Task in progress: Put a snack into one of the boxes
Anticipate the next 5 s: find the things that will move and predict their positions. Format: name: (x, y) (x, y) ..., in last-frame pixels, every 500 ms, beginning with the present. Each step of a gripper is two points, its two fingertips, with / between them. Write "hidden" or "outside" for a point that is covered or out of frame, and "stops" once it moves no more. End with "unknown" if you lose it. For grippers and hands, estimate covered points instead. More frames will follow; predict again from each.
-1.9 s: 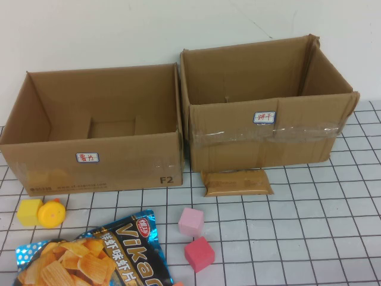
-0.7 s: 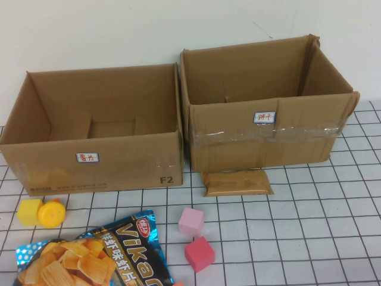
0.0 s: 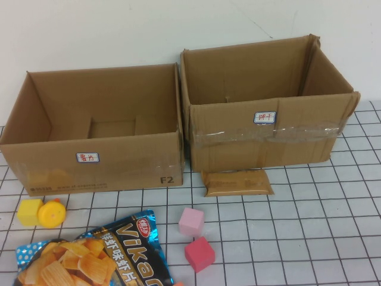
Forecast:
blue chip bag: (95, 263) (95, 263) (95, 263) (95, 263) (95, 263) (97, 264) (99, 266) (109, 269) (131, 268) (143, 221) (111, 126)
robot's left gripper: outside outside outside (5, 285)/(21, 280) (9, 269)/(41, 255) (26, 278)/(55, 262) (33, 277)/(61, 262) (55, 271)/(65, 265) (88, 263)/(90, 262) (104, 190)/(105, 190) (70, 53)/(70, 52)
robot's right gripper: outside outside outside (380, 250)/(380, 250) (371, 245)/(371, 245) (370, 243)/(370, 243) (369, 241)/(369, 241) stops

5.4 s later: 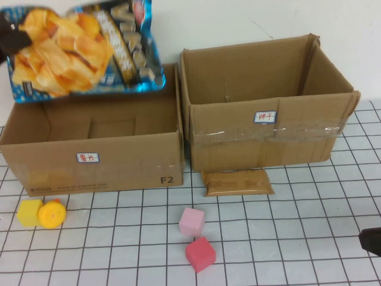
blue chip bag: (85, 50) (100, 131) stops
brown biscuit packet: (237, 182) (237, 182) (237, 182) (237, 182) (237, 182) (236, 183) (232, 183) (229, 184) (224, 186) (224, 186) (219, 187)
robot's left gripper: (29, 39)/(31, 37) (18, 46)/(41, 31) outside (21, 175)/(21, 175) outside (4, 209)/(4, 209) (11, 216)/(12, 216) (15, 220)/(15, 220) (22, 224)/(22, 224) (30, 231)/(30, 231) (32, 232)/(32, 232)
robot's right gripper: (366, 239)/(366, 239) (365, 240)/(365, 240) (373, 199)/(373, 199) (328, 208)/(335, 200) (277, 215)/(285, 203) (260, 201)/(275, 183) (258, 201)/(272, 183) (248, 202)/(263, 185) (218, 202)/(230, 189) (244, 194)/(259, 177) (217, 215)/(226, 198)

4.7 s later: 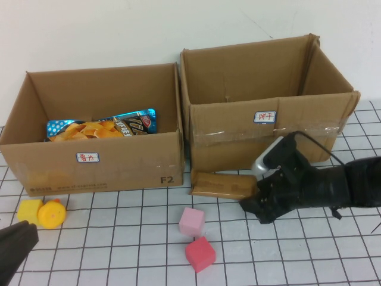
brown biscuit packet: (224, 186) (216, 187) (214, 188) (214, 188) (213, 190) (212, 193) (211, 195) (211, 196) (212, 200) (209, 217) (215, 184)
pink foam cube: (192, 222) (192, 222) (192, 222) (192, 222) (192, 222) (192, 222) (192, 222) (192, 222) (191, 223) (188, 234) (185, 248)
red foam cube: (200, 254) (200, 254) (200, 254) (200, 254) (200, 254) (200, 254) (200, 254) (200, 254) (200, 254) (201, 260) (204, 268)
robot's left gripper: (31, 231)/(31, 231) (34, 234)/(34, 234) (40, 242)/(40, 242) (43, 246)/(43, 246) (44, 249)/(44, 249) (45, 250)/(45, 250) (45, 250)/(45, 250) (45, 250)/(45, 250) (45, 250)/(45, 250) (46, 253)/(46, 253) (54, 266)/(54, 266)
robot's right gripper: (243, 205)/(257, 189) (218, 219)/(226, 201) (227, 206)/(238, 179) (231, 199)/(243, 171) (228, 210)/(239, 183) (218, 212)/(227, 192) (221, 212)/(230, 192) (221, 216)/(230, 195) (226, 210)/(235, 190) (227, 238)/(231, 216) (218, 224)/(218, 200)

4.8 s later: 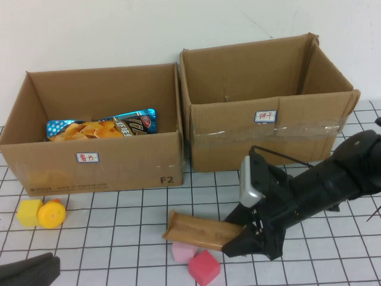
brown biscuit packet: (205, 233) (231, 110) (252, 12) hidden hidden hidden hidden hidden hidden hidden hidden
robot's left gripper: (53, 264)/(54, 264) (55, 266)/(55, 266) (54, 265)/(54, 265) (38, 243)/(38, 243) outside outside outside outside outside outside outside
robot's right gripper: (226, 250)/(227, 227) (208, 132)/(213, 105) (246, 54)/(269, 37) (238, 36)/(257, 21) (271, 78)/(271, 78) (376, 153)/(376, 153) outside outside stops

